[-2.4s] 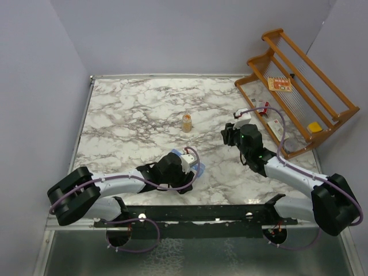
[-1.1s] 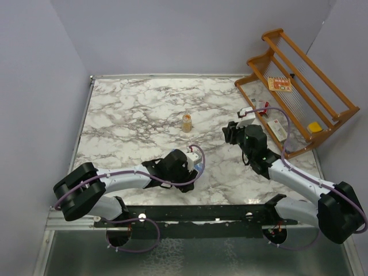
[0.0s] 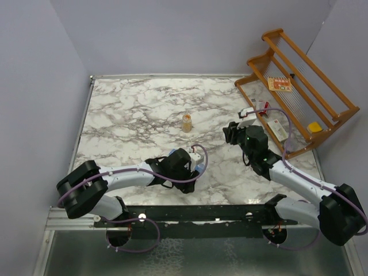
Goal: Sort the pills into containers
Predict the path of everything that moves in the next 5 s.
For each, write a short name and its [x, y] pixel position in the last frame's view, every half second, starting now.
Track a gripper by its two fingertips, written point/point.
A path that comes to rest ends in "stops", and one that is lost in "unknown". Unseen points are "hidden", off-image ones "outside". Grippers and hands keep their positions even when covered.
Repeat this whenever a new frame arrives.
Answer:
robot's right gripper: [225, 127]/[233, 126] [226, 135]/[233, 134] [218, 144]/[224, 141] [214, 152]/[219, 148] [211, 157]/[216, 154] [207, 161]/[212, 157] stops

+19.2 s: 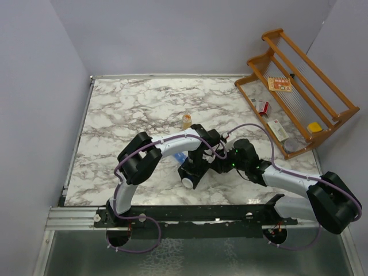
white pill bottle: [190, 178] [190, 176] [189, 174] [188, 175] hidden hidden hidden [180, 158] [181, 158] [185, 163] [188, 165]
white bottle cap: hidden hidden hidden hidden hidden hidden hidden [203, 129] [205, 130] [201, 146] [201, 155]
robot's left gripper: [185, 184]/[194, 188] [185, 181]/[194, 185] [184, 180]/[193, 184] [184, 180]/[193, 184] [182, 181]/[191, 185] [181, 176]/[189, 180] [177, 164]/[185, 169] [180, 155]/[188, 162] [183, 158]/[189, 168] [190, 162]/[194, 173] [193, 163]/[197, 175]
robot's right gripper: [209, 165]/[214, 162] [208, 163]/[214, 160] [205, 166]/[210, 161] [204, 166]/[209, 162] [205, 166]/[210, 161] [205, 158]/[210, 153] [203, 138]/[209, 134] [200, 131]/[205, 126] [201, 130]/[206, 123] [199, 150]/[200, 141] [200, 159]/[198, 149]

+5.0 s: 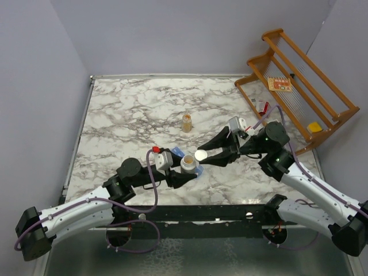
white bottle cap: [201, 155] [199, 157] [197, 158] [195, 159] [193, 158] [191, 155] [192, 154] stops
robot's left gripper: [193, 163]/[197, 175] [197, 164]/[200, 175] [199, 165]/[201, 177] [198, 164]/[201, 175] [197, 161]/[200, 173] [196, 159]/[200, 171] [195, 157]/[199, 169] [194, 156]/[199, 167] stops
robot's right gripper: [200, 160]/[198, 150] [199, 162]/[196, 152] [195, 163]/[193, 154] [194, 164]/[192, 155] [193, 163]/[191, 153] [189, 159]/[188, 150] [191, 158]/[190, 149] stops

